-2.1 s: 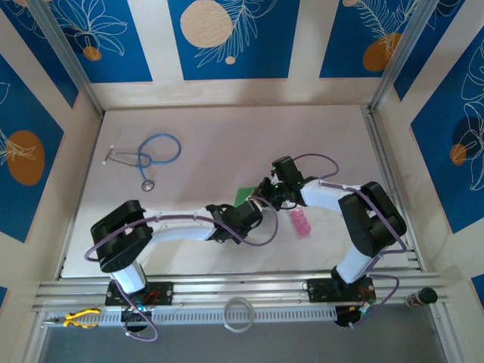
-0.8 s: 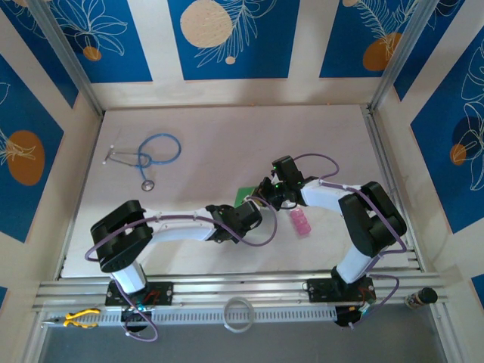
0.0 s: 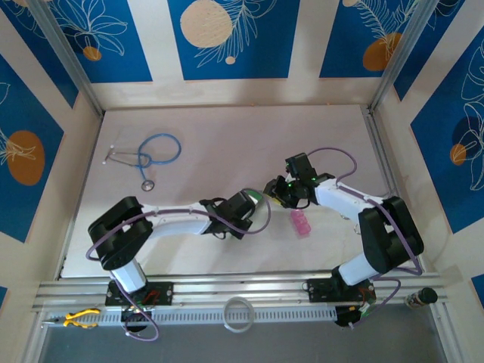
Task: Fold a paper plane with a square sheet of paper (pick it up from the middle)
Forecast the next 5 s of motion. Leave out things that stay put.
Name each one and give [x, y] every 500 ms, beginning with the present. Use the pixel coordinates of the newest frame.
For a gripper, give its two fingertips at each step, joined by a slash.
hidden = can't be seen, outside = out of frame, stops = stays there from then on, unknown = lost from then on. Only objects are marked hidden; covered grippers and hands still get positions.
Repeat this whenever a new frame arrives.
robot's left gripper: [241, 223]/[241, 224] [242, 222]/[242, 222] [248, 222]/[249, 222] [248, 223]/[248, 223] [249, 223]/[249, 223] [251, 222]/[251, 222] stops
robot's right gripper: [266, 194]/[274, 199] [265, 194]/[273, 199] [259, 194]/[265, 198] [258, 197]/[262, 199] [259, 199]/[262, 200] [257, 201]/[261, 202] [257, 203]/[260, 204] stops

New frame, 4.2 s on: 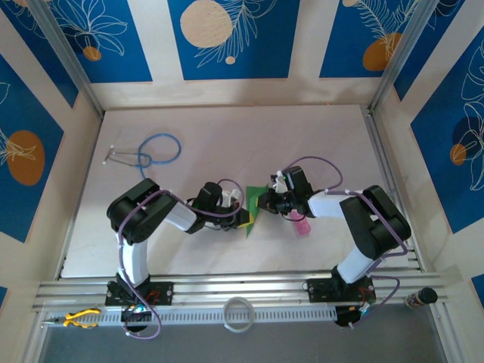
robot's left gripper: [252, 220]/[253, 220] [251, 219]/[252, 219] [252, 219]/[252, 219] [252, 219]/[252, 219] [248, 221]/[250, 219] [246, 224]/[247, 223] [244, 228]/[245, 228] [244, 230]/[245, 230] [245, 232]/[245, 232] [244, 236]/[244, 235] [241, 232]/[245, 232]

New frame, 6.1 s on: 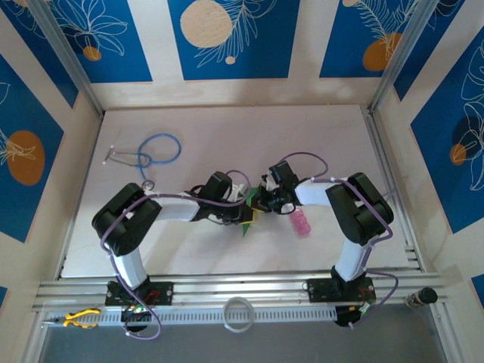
robot's left gripper: [255, 220]/[255, 220] [254, 223]/[254, 223] [248, 231]/[249, 231] [247, 236]/[247, 236] [245, 240]/[245, 240] [252, 218]/[252, 218] [248, 223]/[248, 223] [243, 228]/[244, 228] stops

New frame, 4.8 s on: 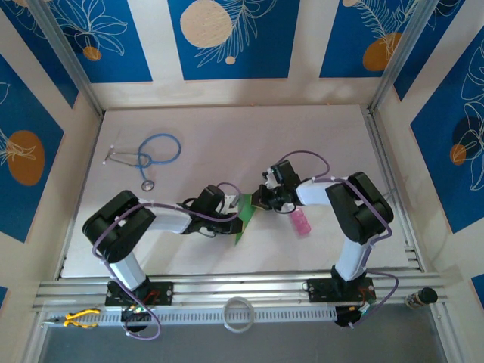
robot's left gripper: [242, 229]/[242, 229] [242, 229]/[243, 229] [242, 229]/[243, 229] [242, 229]/[243, 229] [242, 229]/[243, 229] [242, 229]/[243, 229] [242, 227]/[242, 227] [252, 217]/[253, 217] [247, 223]/[247, 223] [240, 232]/[241, 232] [233, 244]/[234, 244]
robot's right gripper: [253, 203]/[254, 203] [260, 191]/[261, 192] [263, 180]/[265, 181] [250, 197]/[252, 197] [253, 203]/[254, 203] [250, 201]/[251, 201] [251, 204]/[251, 204] stops

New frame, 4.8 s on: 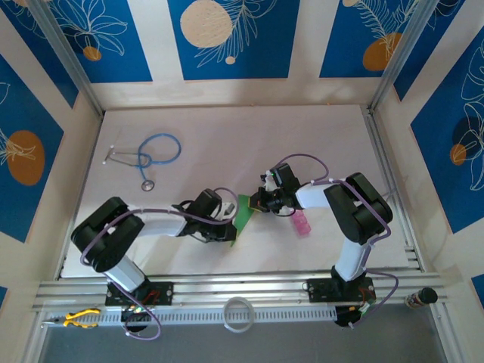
robot's left gripper: [236, 239]/[237, 239] [227, 249]/[228, 249] [243, 218]/[243, 218] [242, 223]/[242, 223] [242, 223]/[242, 223] [242, 223]/[243, 223] [240, 217]/[242, 216] [227, 213]/[232, 212] [232, 217]/[235, 216] [233, 217]/[236, 217] [238, 216]/[239, 215]
robot's right gripper: [250, 205]/[250, 205] [250, 205]/[250, 205] [250, 205]/[250, 205] [250, 201]/[251, 201] [247, 212]/[248, 212] [260, 185]/[261, 186] [255, 192]/[258, 193] [253, 206]/[257, 207] [252, 207]/[255, 208] stops

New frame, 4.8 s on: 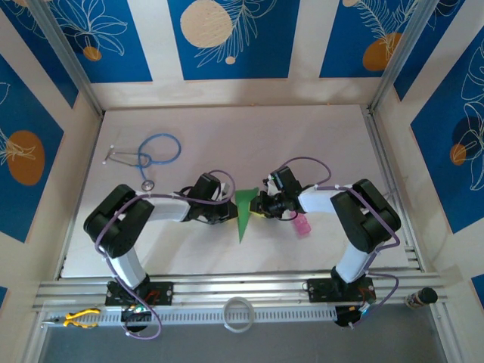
green folded paper: [244, 206] [246, 206] [246, 206] [244, 207] [240, 204] [235, 207] [234, 208] stops
robot's left gripper: [236, 216]/[238, 216] [240, 216]/[242, 215] [241, 216]/[243, 214] [243, 215]/[243, 214] [238, 211]/[239, 211] [234, 214]/[235, 213] [232, 214]/[233, 213] [230, 215]/[233, 215] [230, 215]/[234, 215] [229, 217]/[233, 216] [226, 218]/[233, 217]
robot's right gripper: [250, 210]/[254, 211] [250, 210]/[254, 212] [250, 209]/[253, 211] [249, 209]/[253, 211] [245, 205]/[251, 207] [237, 195]/[244, 199] [237, 202]/[244, 205] [243, 207]/[245, 208] stops

